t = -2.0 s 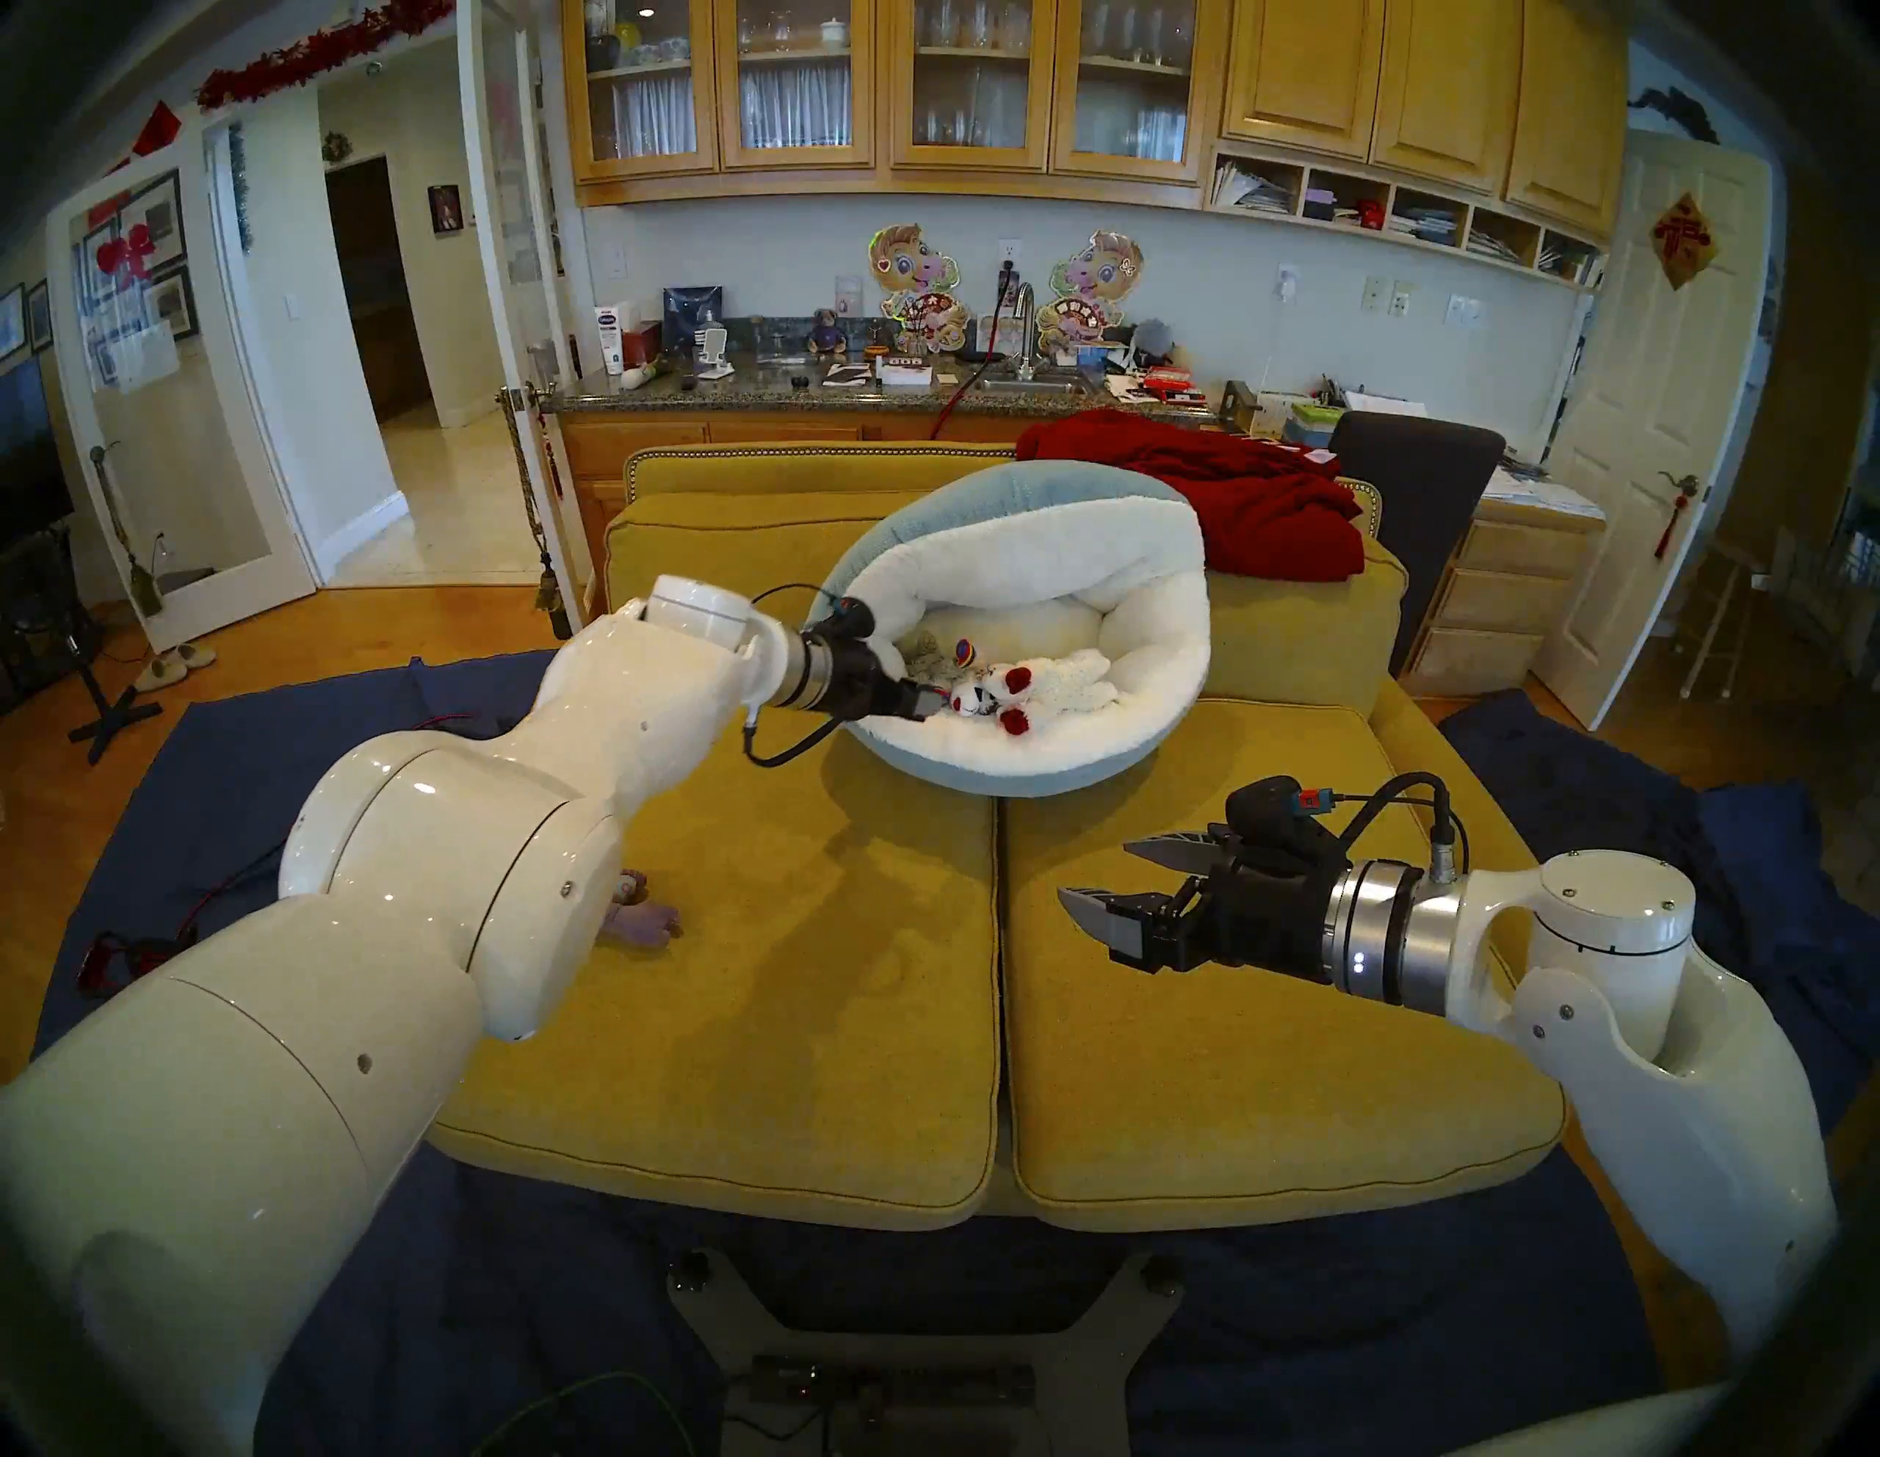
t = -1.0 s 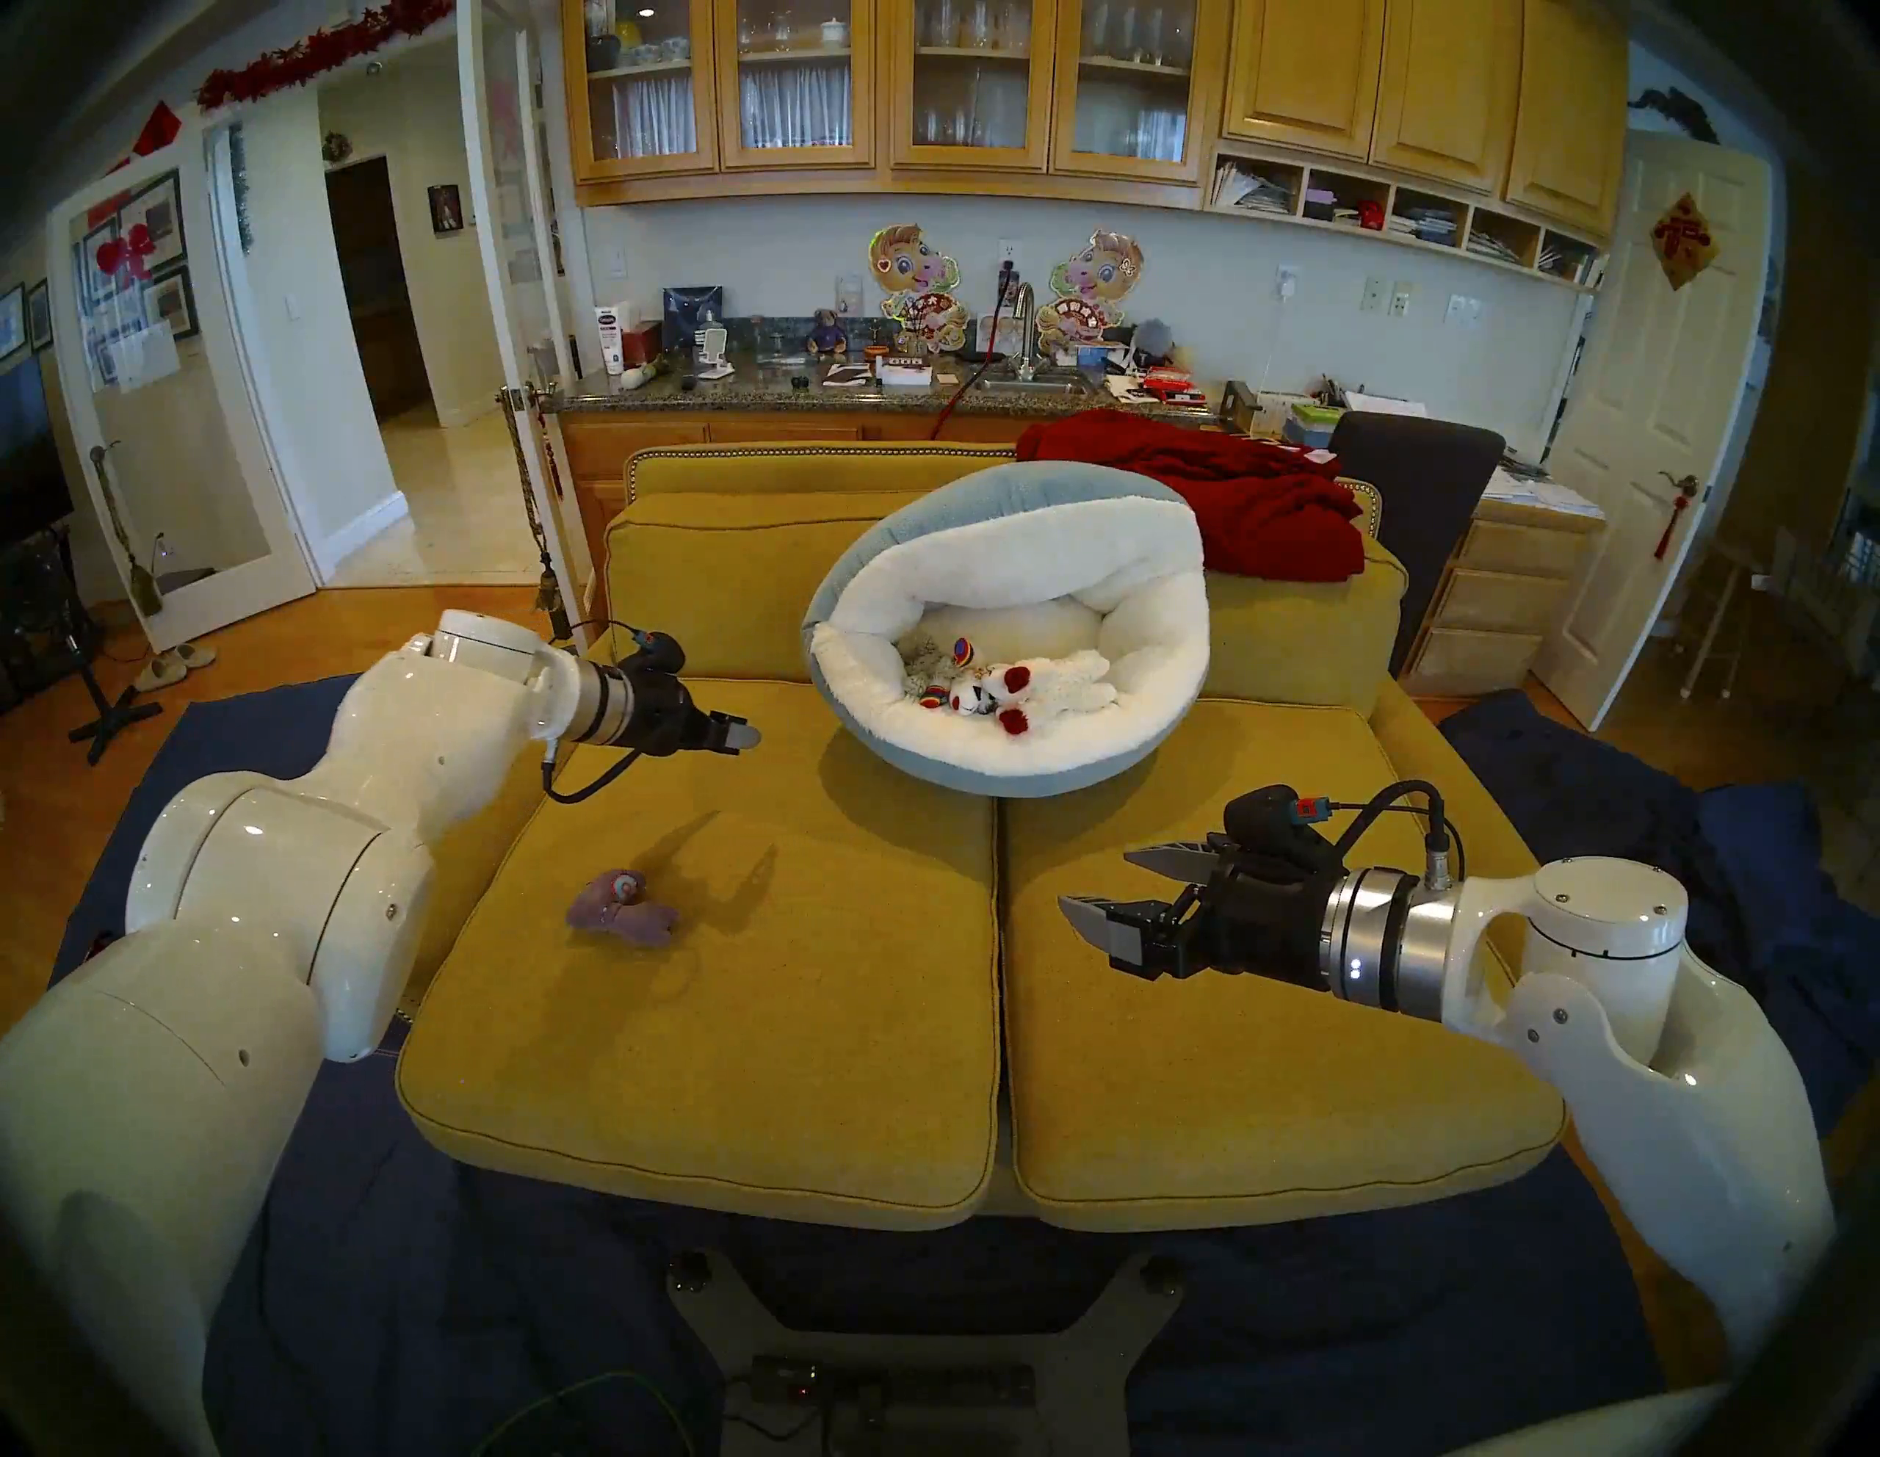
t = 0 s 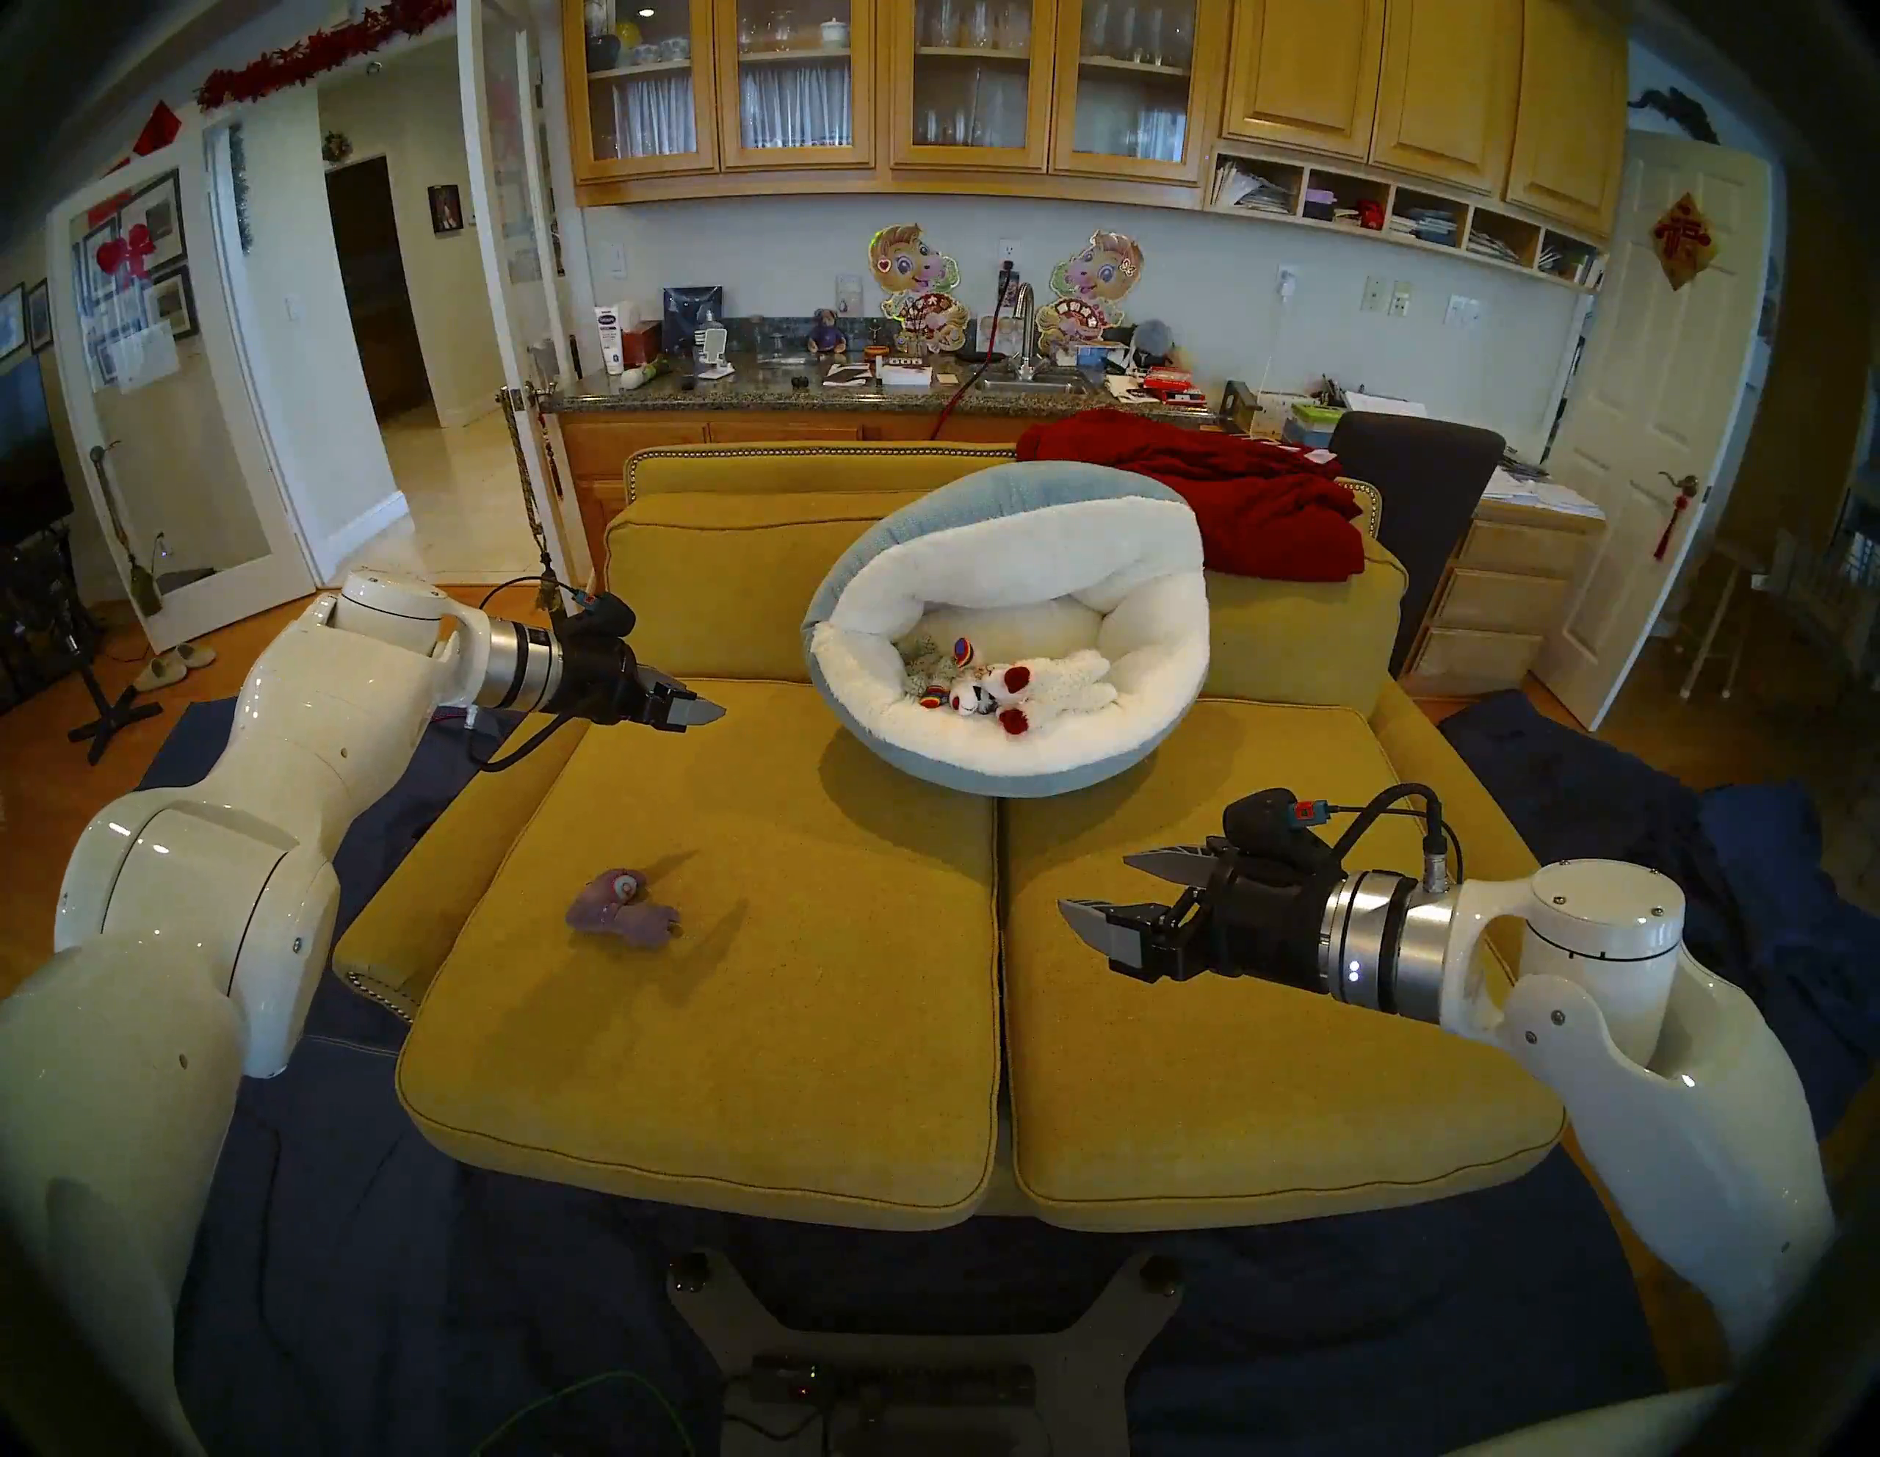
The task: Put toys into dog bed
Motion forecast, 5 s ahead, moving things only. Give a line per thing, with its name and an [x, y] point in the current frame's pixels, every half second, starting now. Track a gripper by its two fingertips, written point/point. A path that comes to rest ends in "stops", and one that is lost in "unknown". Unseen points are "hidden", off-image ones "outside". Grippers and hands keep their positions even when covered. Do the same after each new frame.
robot's left gripper: [651, 677]/[689, 701] [647, 690]/[674, 722] [631, 772]/[647, 810] [613, 851]/[619, 900] [610, 905]/[603, 969] [600, 875]/[593, 948] [558, 828]/[577, 896] [561, 835]/[591, 899] [571, 853]/[601, 912] [567, 837]/[597, 892] [572, 843]/[600, 895]

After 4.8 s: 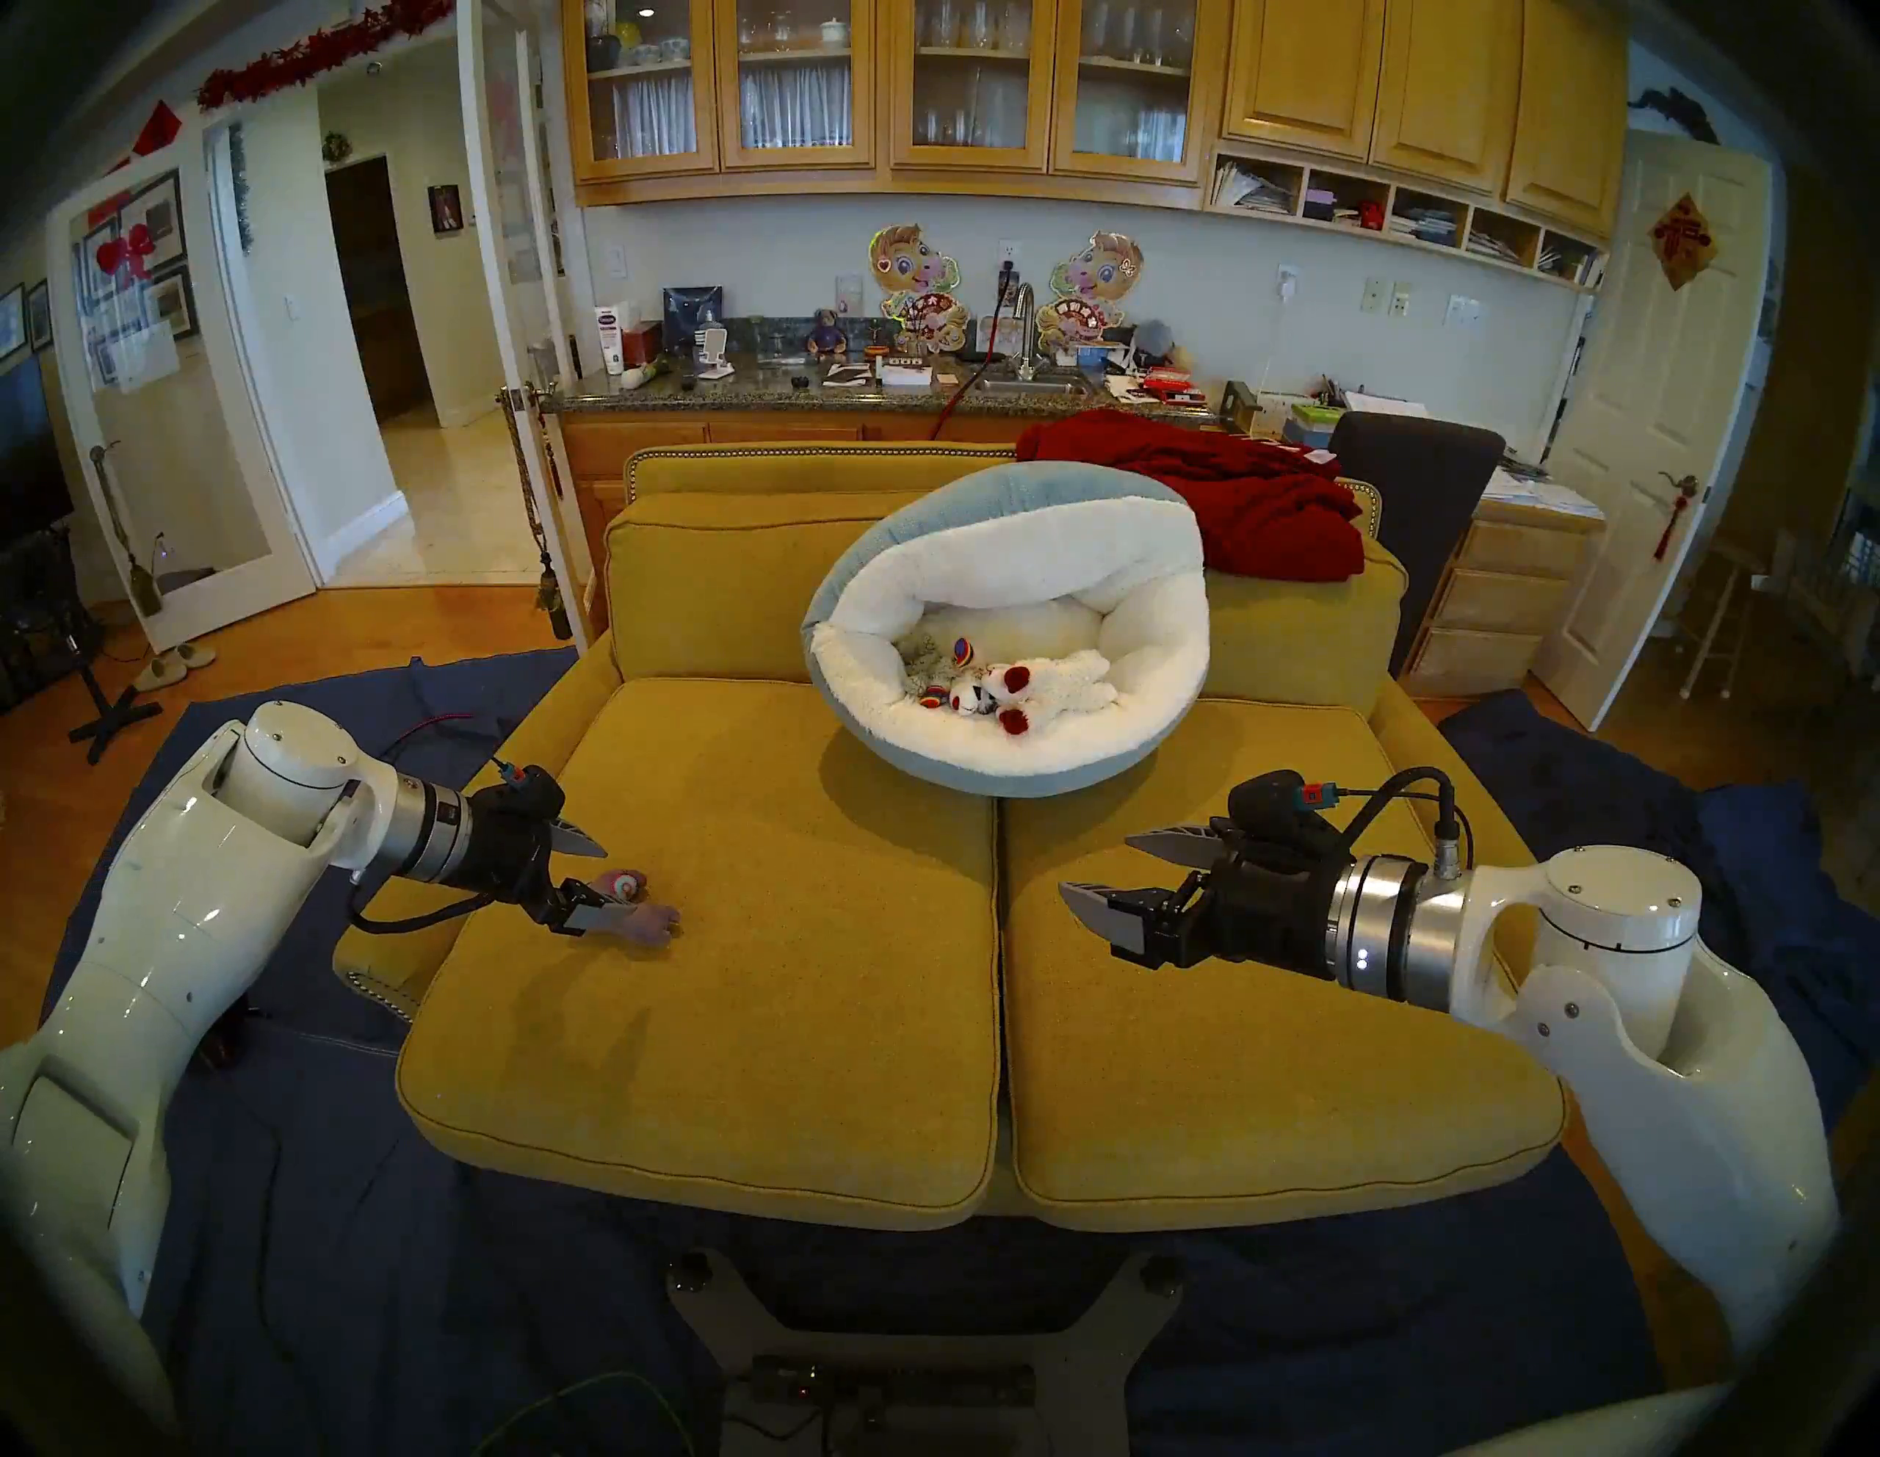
small purple plush toy: [623, 911] [623, 911] [633, 905] [643, 899] [681, 890] [761, 875] [824, 855] [818, 813] [824, 809] stops
robot's left gripper: [571, 843]/[598, 896] [585, 855]/[610, 906] [607, 884]/[627, 938] [618, 890]/[630, 927] [671, 882]/[672, 890] [749, 863]/[749, 872] [810, 839]/[810, 847] [793, 790]/[794, 793] [793, 784]/[795, 787] [819, 799]/[821, 802] [818, 793]/[820, 797]
robot's right gripper: [1173, 853]/[1114, 898] [1173, 853]/[1114, 898] [1173, 853]/[1114, 898] [1173, 853]/[1114, 898] [1173, 853]/[1114, 898] [1173, 854]/[1114, 899] [1173, 853]/[1114, 899] [1185, 826]/[1129, 871] [1139, 821]/[1093, 875] [1098, 831]/[1053, 888] [1094, 817]/[1047, 868]

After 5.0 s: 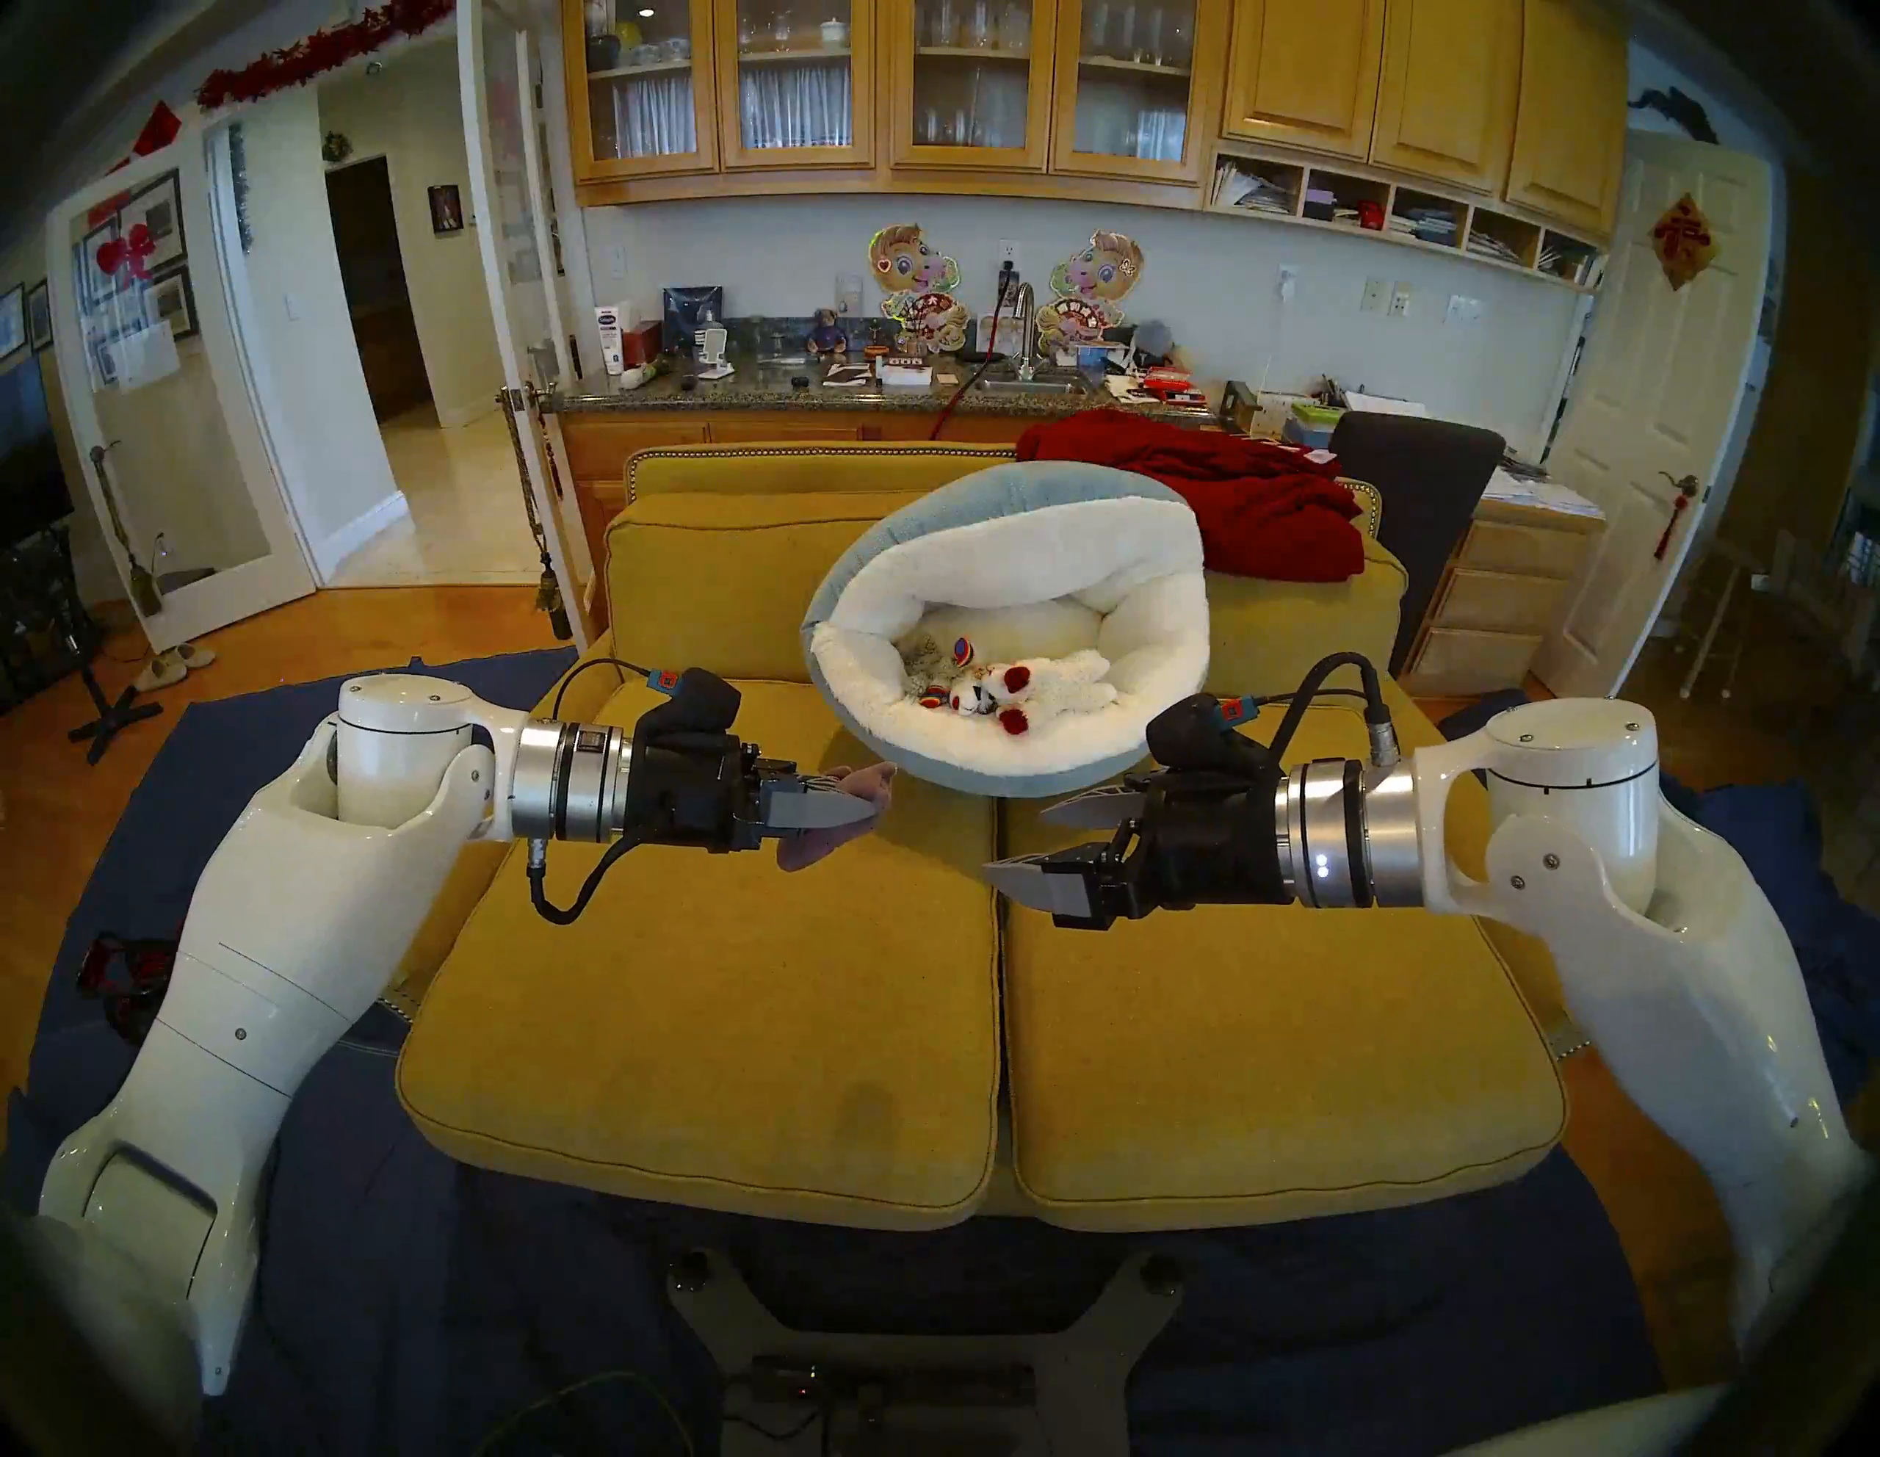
small purple plush toy: [837, 814] [837, 814] [842, 765] [878, 743] [918, 727] [939, 719] [952, 712] [952, 708] [946, 729] [951, 715] [976, 695]
robot's left gripper: [818, 793]/[820, 797] [815, 795]/[817, 799] [816, 744]/[818, 747] [849, 731]/[850, 733] [897, 701]/[898, 702] [918, 693]/[920, 694] [921, 685]/[922, 685] [923, 696]/[924, 697] [916, 723]/[916, 724] [919, 700]/[920, 701] [944, 674]/[944, 673]
robot's right gripper: [1094, 817]/[1047, 868] [1085, 816]/[1033, 865] [1074, 804]/[1022, 852] [1037, 808]/[985, 859] [1029, 805]/[972, 860] [1048, 764]/[985, 816] [1063, 720]/[995, 759] [1065, 716]/[996, 748] [1069, 720]/[1001, 751] stops

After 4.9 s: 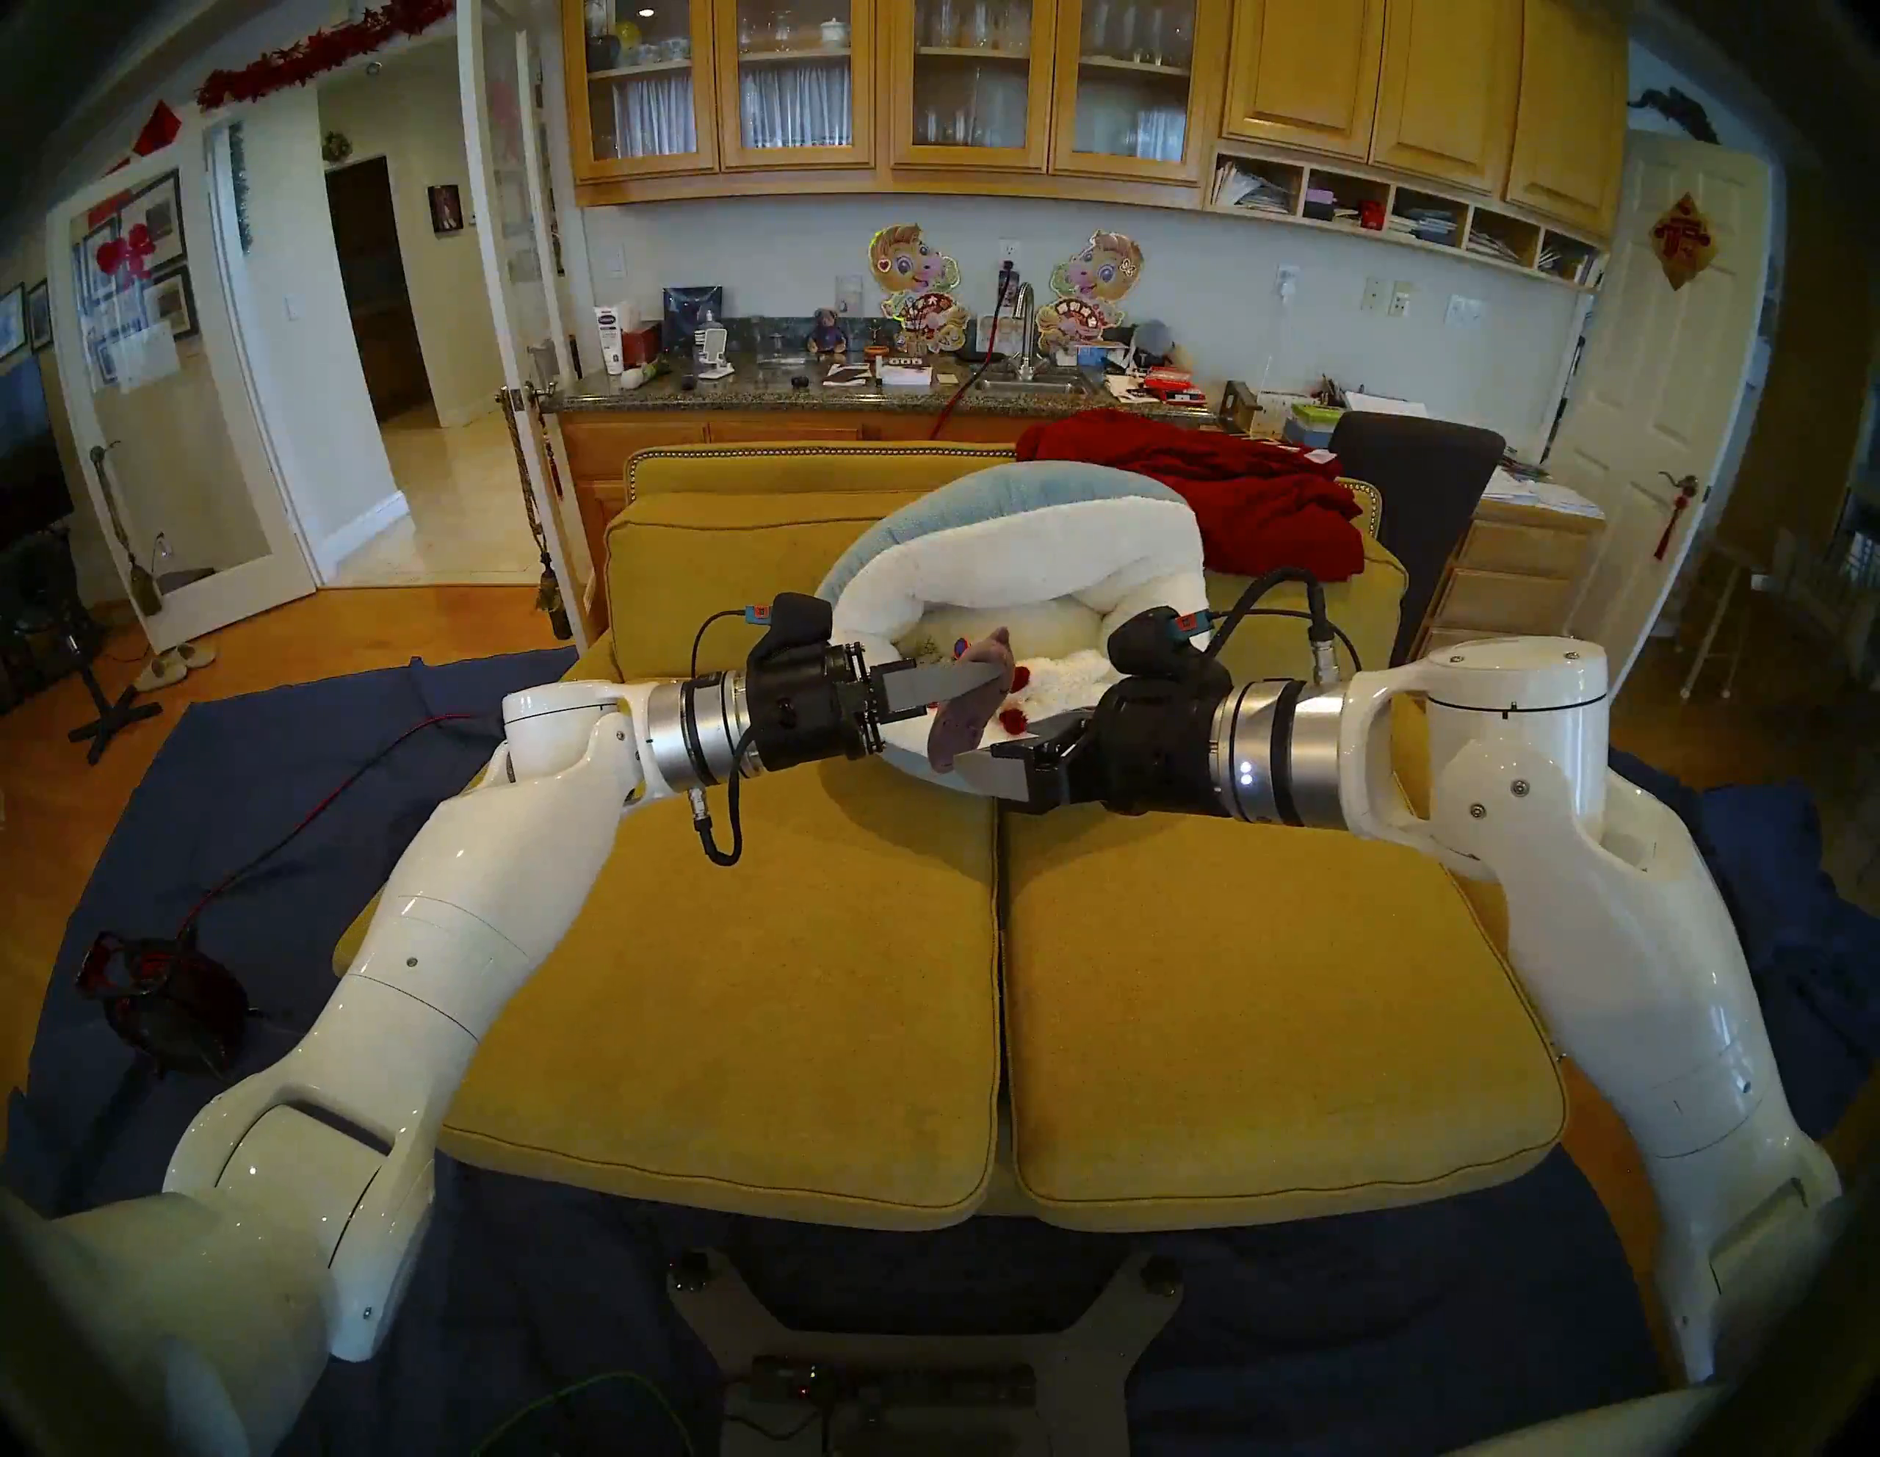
small purple plush toy: [972, 696] [989, 691] [1006, 686] [1022, 681] [1038, 688] [1043, 693] [1043, 693] [1040, 720] [1072, 690] [1106, 676] [1149, 640]
robot's left gripper: [941, 679]/[941, 678] [962, 655]/[963, 653] [978, 656]/[979, 653] [987, 660]/[987, 657] [998, 681]/[998, 678] [1001, 684]/[1000, 682] [1001, 690]/[1001, 688] [995, 716]/[1010, 716] [849, 731]/[874, 754] [783, 756]/[806, 793] [775, 763]/[797, 801]
robot's right gripper: [1073, 729]/[1006, 759] [1078, 732]/[1011, 761] [1082, 733]/[1015, 762] [1092, 732]/[1023, 761] [1091, 727]/[1022, 754] [1093, 727]/[1023, 756] [1063, 745]/[1052, 749] [1071, 758]/[1062, 762] [1099, 733]/[1091, 737] [1131, 719]/[1123, 722] [1177, 675]/[1170, 677]

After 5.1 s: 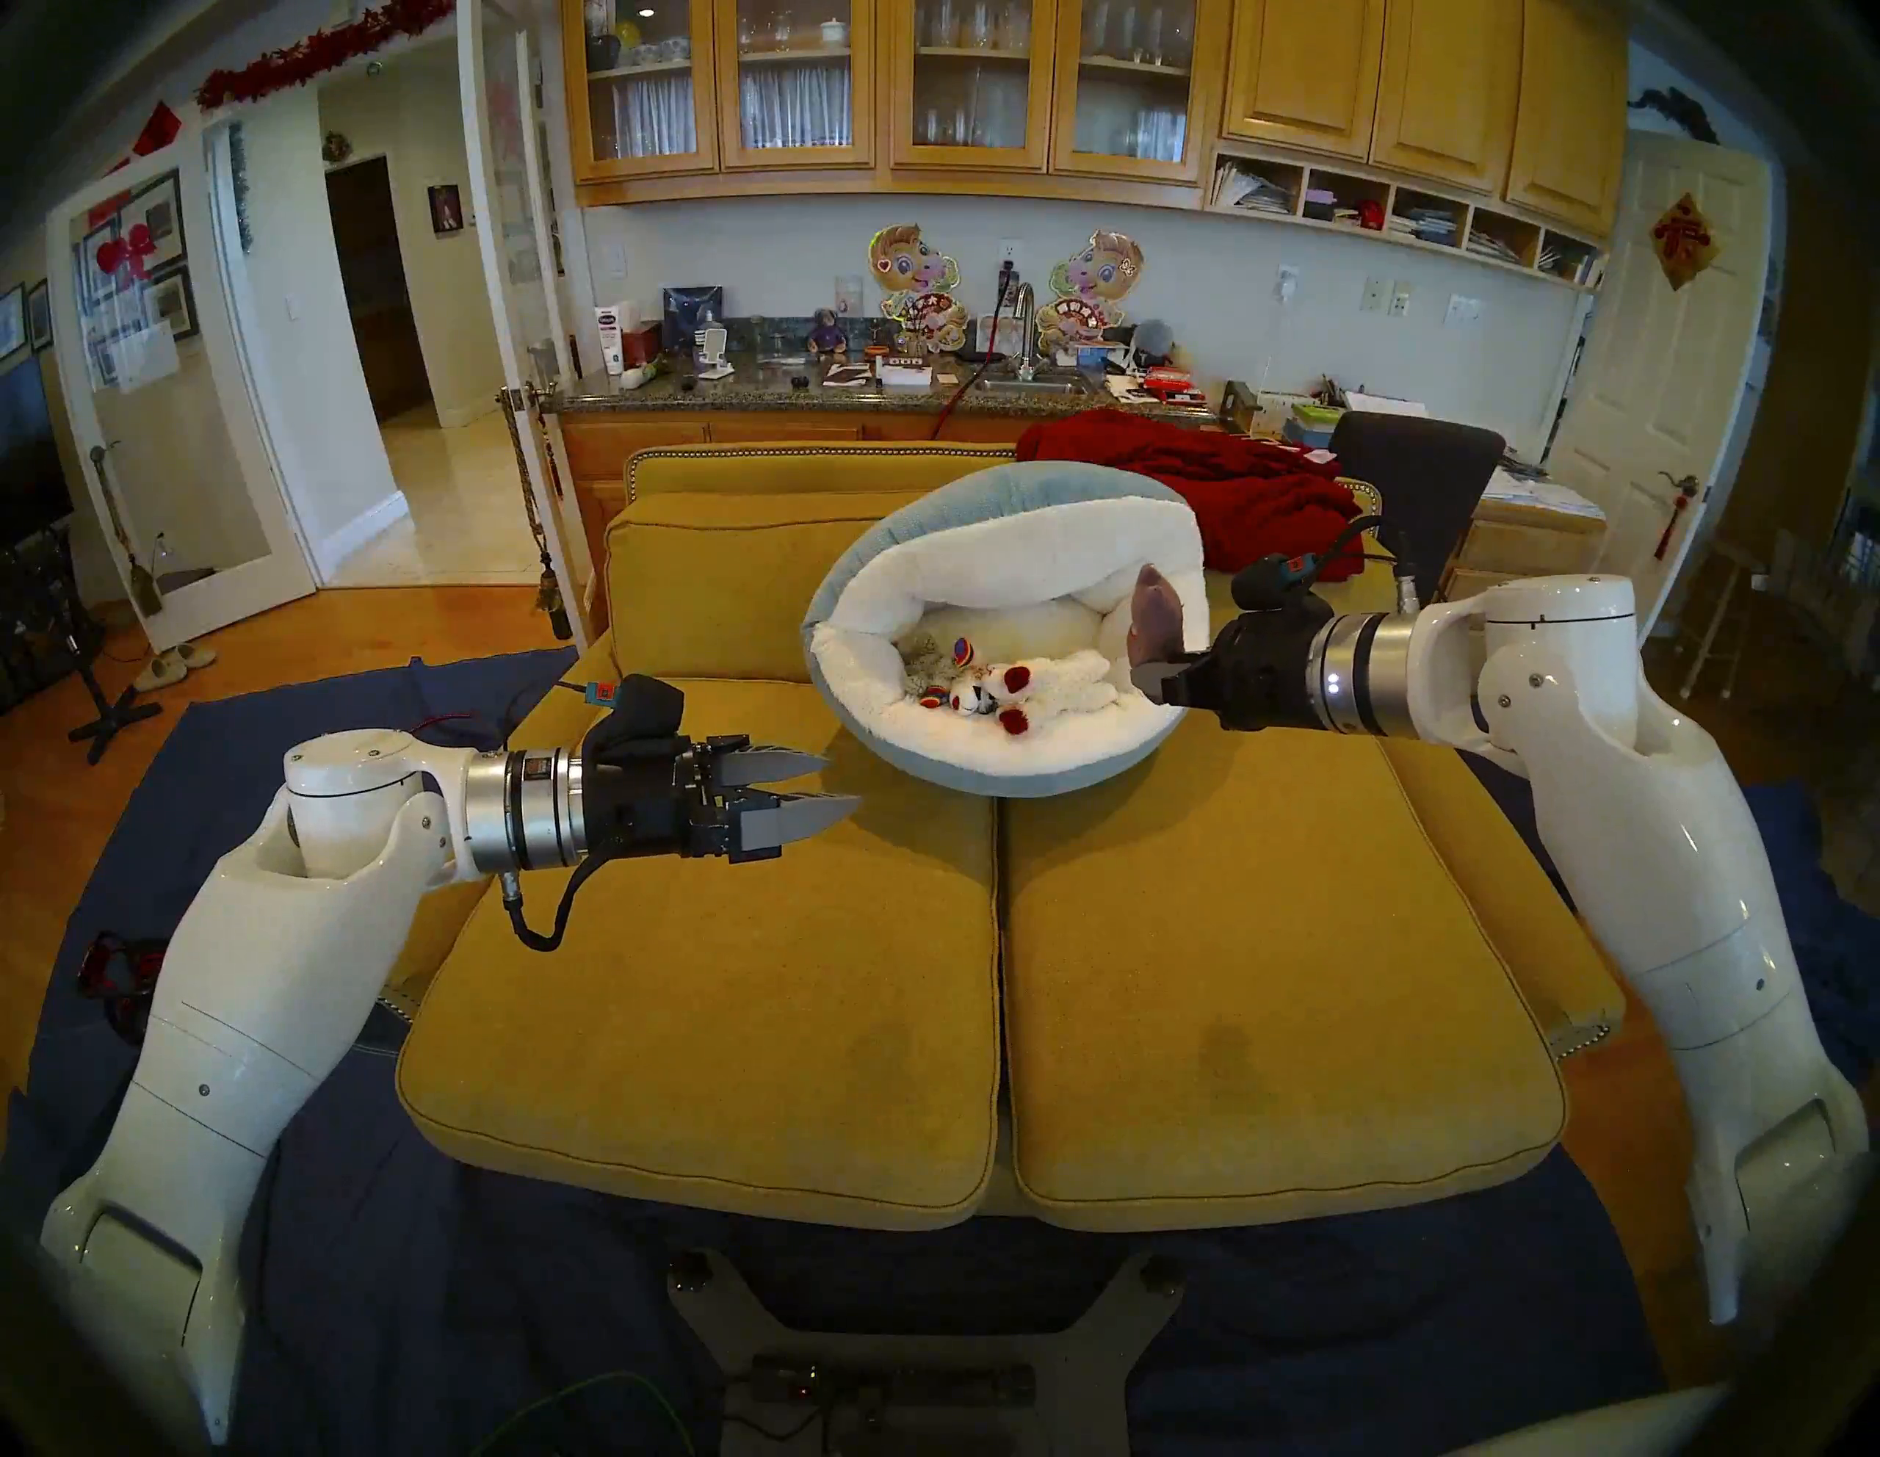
small purple plush toy: [1157, 632] [1099, 636] [1063, 633] [1056, 629] [1049, 616] [1038, 601] [1030, 595] [1023, 590] [1015, 591] [1008, 596] [1001, 600]
robot's right gripper: [1177, 671]/[1169, 673] [1120, 678]/[1113, 680] [1080, 671]/[1073, 672] [1078, 667]/[1070, 668] [1070, 651]/[1063, 652] [1059, 639]/[1051, 639] [1053, 633]/[1047, 633] [1050, 626]/[1044, 626] [1046, 628]/[1039, 629] [1045, 640]/[1037, 641] [1046, 635]/[1023, 638]

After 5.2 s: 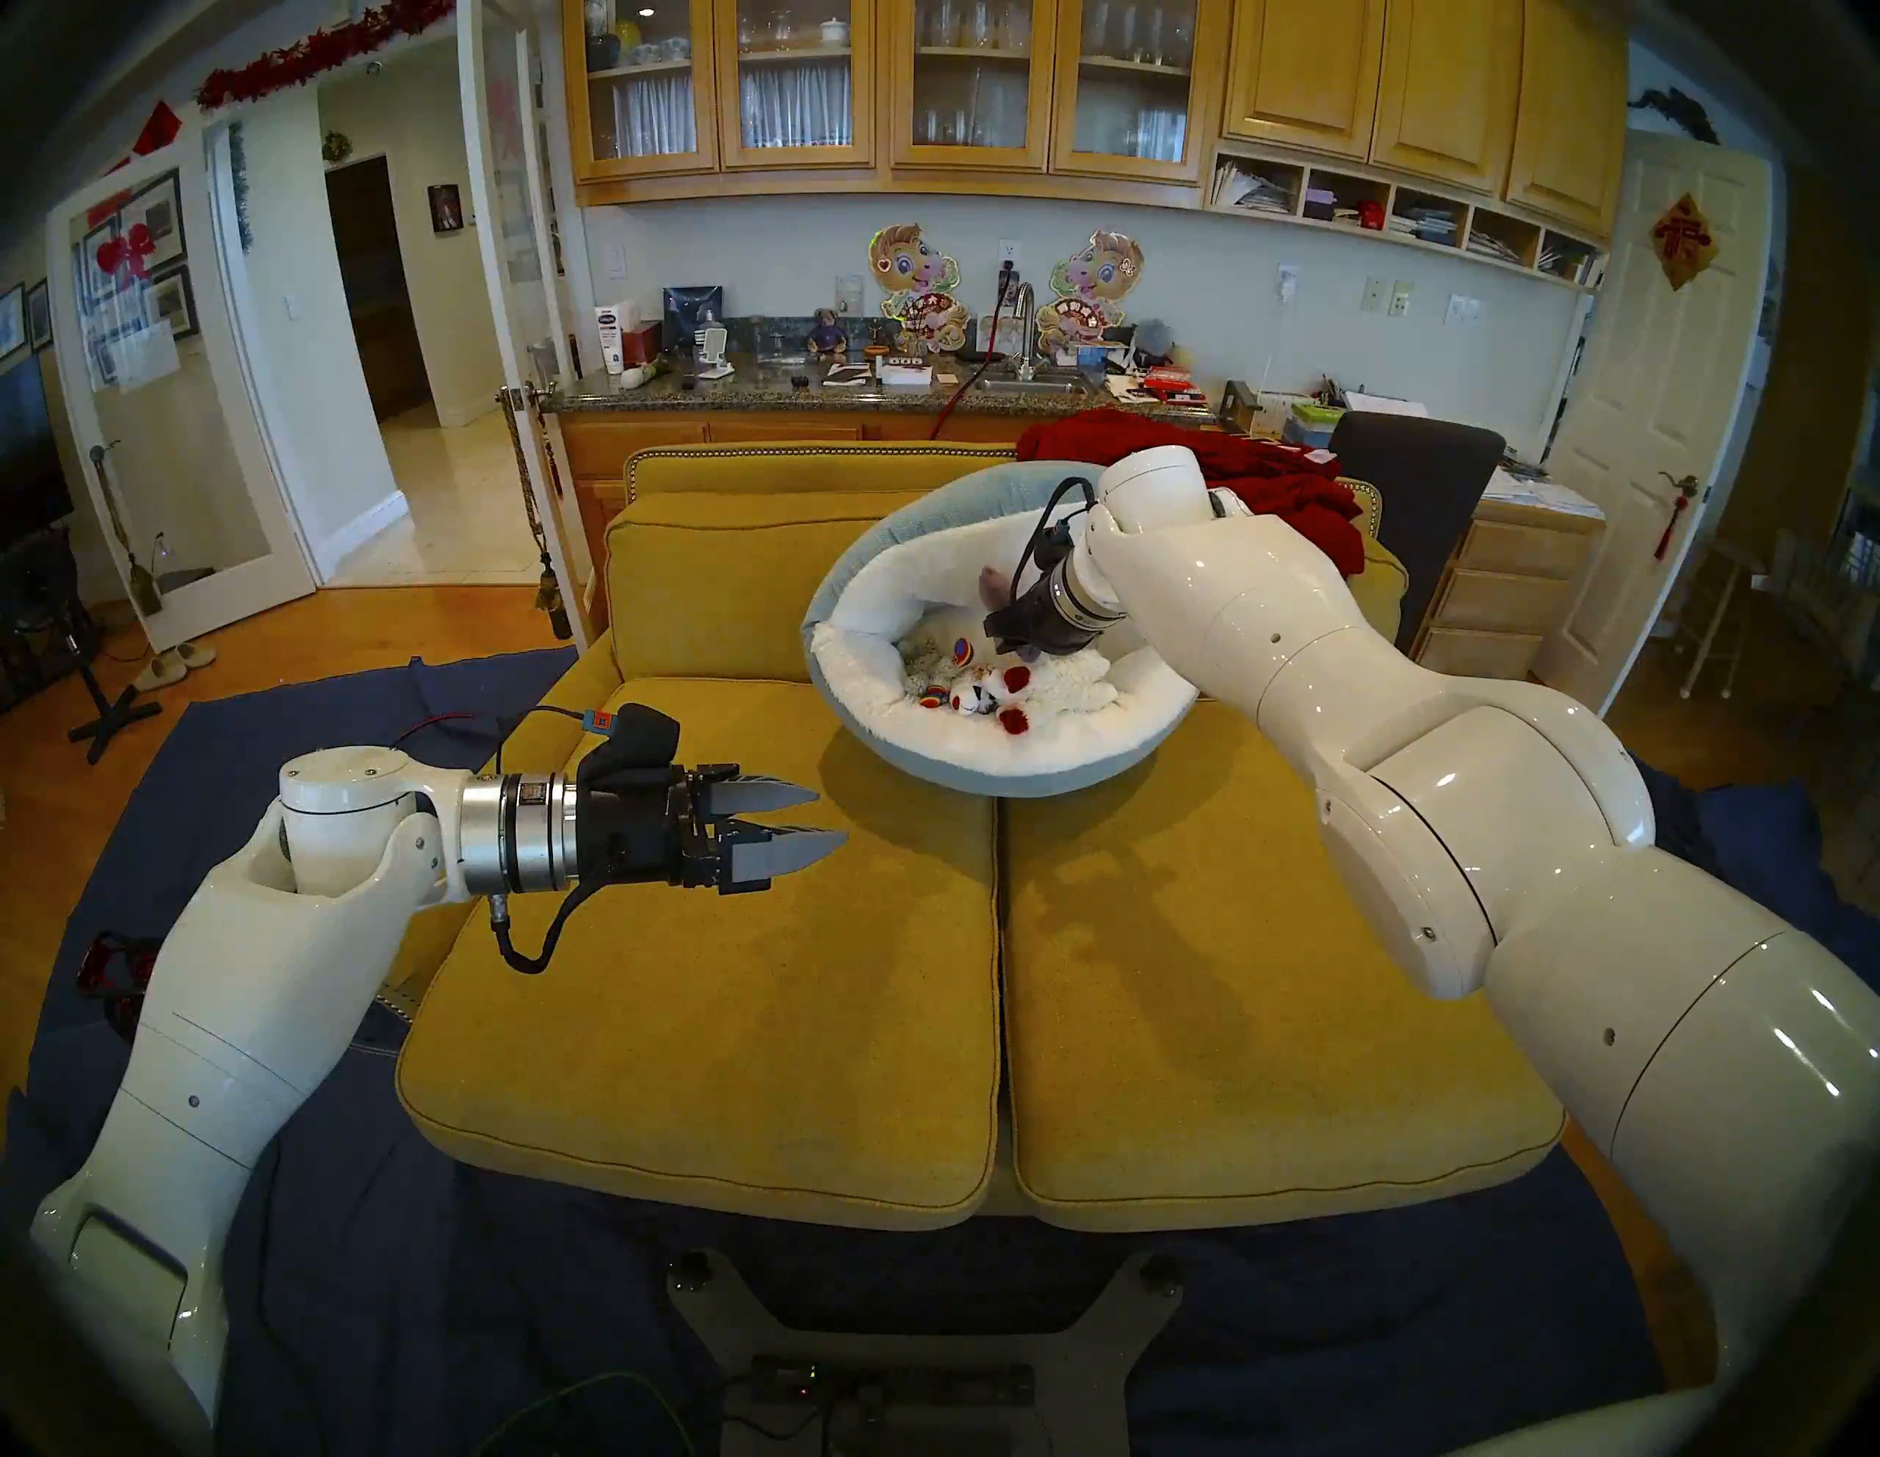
small purple plush toy: [999, 602] [972, 645] stops
robot's right gripper: [1045, 631]/[1022, 634] [1071, 617]/[1007, 628] [1095, 585]/[1030, 599] [1135, 516]/[1073, 529] [1135, 487]/[1078, 497] [1144, 534]/[1093, 542] [1178, 583]/[1132, 590] [1197, 642]/[1151, 654] [1167, 659]/[1128, 681] [1182, 686]/[1143, 722] [1195, 688]/[1149, 733]

